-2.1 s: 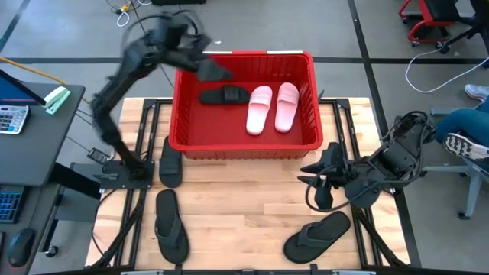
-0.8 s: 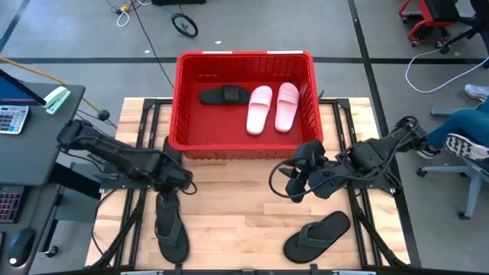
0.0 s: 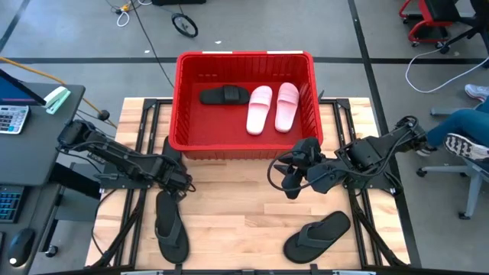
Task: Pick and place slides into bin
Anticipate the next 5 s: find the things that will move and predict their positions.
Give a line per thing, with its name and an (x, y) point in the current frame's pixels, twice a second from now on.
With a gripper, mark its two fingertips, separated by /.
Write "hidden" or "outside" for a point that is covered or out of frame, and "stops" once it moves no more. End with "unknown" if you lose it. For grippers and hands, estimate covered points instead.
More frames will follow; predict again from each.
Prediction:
black slide sandal: (170, 162) (170, 162) (171, 163) (175, 167) (190, 180) (202, 160) (199, 106) (212, 112) (221, 115) stops
left gripper: (177, 171)/(164, 177) (177, 167)/(164, 171) (173, 166)/(167, 168) (178, 170)/(173, 173) (192, 182)/(187, 185) (203, 160)/(199, 165) (204, 108)/(203, 114) (218, 114)/(215, 119) (227, 114)/(225, 120) (232, 110)/(228, 119) (241, 101)/(237, 111)
right gripper: (277, 158)/(274, 166) (277, 158)/(274, 166) (277, 158)/(274, 166) (277, 158)/(274, 166) (277, 160)/(274, 168) (277, 163)/(274, 171) (277, 164)/(274, 171) (278, 167)/(276, 175) (284, 178)/(282, 187) (290, 171)/(288, 181) (299, 170)/(296, 179)

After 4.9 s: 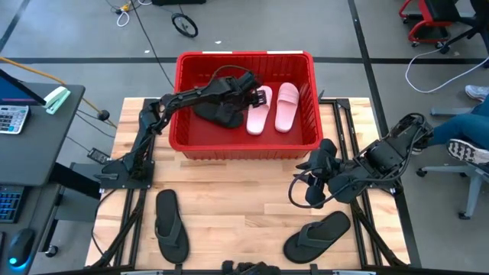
left gripper: (235, 107)/(231, 118) (266, 80)/(263, 85) (279, 74)/(276, 77) (282, 94)/(280, 98) (282, 112)/(279, 116) (281, 120)/(278, 123) (280, 121)/(278, 125) (281, 123)/(279, 127) (282, 127)/(280, 131) stops
right gripper: (296, 167)/(293, 176) (311, 182)/(309, 191) (318, 209)/(320, 218) (309, 237)/(315, 248) (304, 238)/(312, 250) (303, 233)/(311, 247) (306, 231)/(314, 244) (309, 231)/(315, 241) (312, 231)/(316, 238) (312, 232)/(315, 238) (309, 234)/(312, 239)

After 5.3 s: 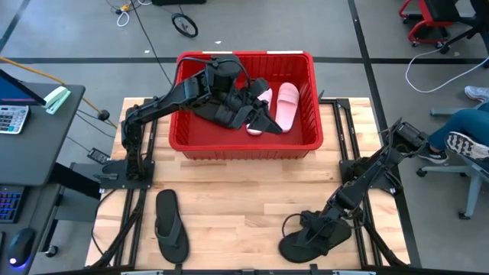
black flip-flop: (314, 241) (297, 240) (270, 186) (244, 137) (227, 125) (221, 132) (215, 140) (217, 142) stops
left gripper: (283, 130)/(280, 134) (269, 113)/(267, 116) (227, 96)/(225, 99) (204, 91)/(201, 94) (204, 94)/(202, 97) (204, 95)/(202, 98) (204, 95)/(202, 99) (207, 93)/(205, 96) (205, 118)/(200, 122) (193, 181)/(178, 183) (187, 218)/(167, 218)
right gripper: (308, 235)/(310, 240) (291, 233)/(292, 239) (265, 180)/(264, 185) (239, 132)/(237, 137) (223, 121)/(221, 126) (218, 128)/(216, 134) (212, 134)/(210, 141) (215, 122)/(214, 132) (236, 128)/(235, 139) (269, 165)/(271, 174) (271, 184)/(274, 193)

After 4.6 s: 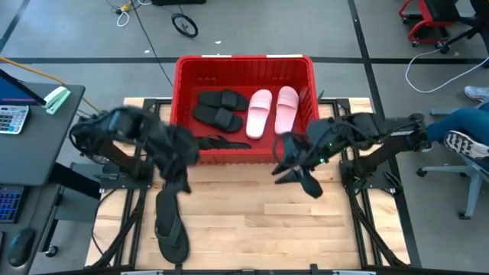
black flip-flop: (171, 227) (171, 227) (171, 227) (183, 234) (189, 236) (196, 241) (230, 240) (249, 148) (263, 112) (271, 125) (271, 132)
left gripper: (190, 192)/(171, 194) (186, 225)/(167, 225) (183, 227)/(164, 225) (188, 233)/(177, 233) (190, 236)/(184, 236) (196, 241)/(191, 241) (227, 240)/(222, 243) (245, 145)/(243, 150) (263, 109)/(261, 114) (272, 122)/(270, 128) (272, 129)/(270, 135)
right gripper: (272, 173)/(274, 183) (271, 186)/(274, 196) (274, 186)/(277, 195) (276, 188)/(278, 196) (273, 183)/(276, 192) (272, 181)/(274, 189) (272, 181)/(274, 189) (280, 195)/(281, 204) (285, 206)/(287, 215) (291, 216)/(293, 224) (299, 216)/(301, 223)

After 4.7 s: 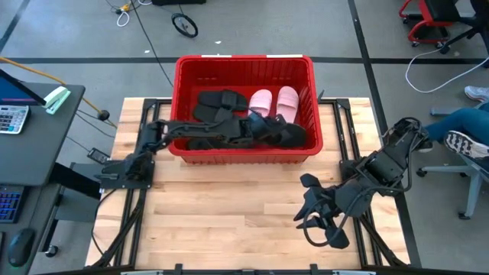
black flip-flop: (274, 133) (269, 131) (265, 130) (261, 128) (266, 134) stops
left gripper: (274, 131)/(272, 136) (270, 129)/(269, 134) (267, 127)/(265, 132) (264, 125)/(262, 130) (269, 130)/(266, 136) (271, 131)/(267, 141) (265, 123)/(259, 137) (254, 113)/(249, 127) (216, 95)/(212, 107) (163, 107)/(162, 115) (165, 117)/(163, 125)
right gripper: (293, 220)/(296, 228) (302, 213)/(305, 221) (311, 206)/(314, 213) (320, 199)/(323, 206) (316, 202)/(319, 210) (315, 205)/(317, 213) (318, 199)/(321, 206) (323, 176)/(324, 184) (330, 163)/(330, 170) (339, 199)/(345, 206) (334, 192)/(339, 199)

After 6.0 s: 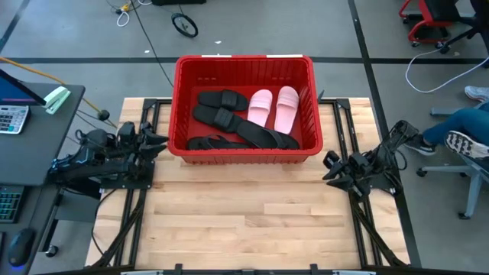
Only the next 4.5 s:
left gripper: (169, 138)/(167, 147) (169, 139)/(167, 147) (172, 141)/(169, 148) (175, 153)/(170, 159) (177, 167)/(171, 173) (180, 181)/(172, 187) stops

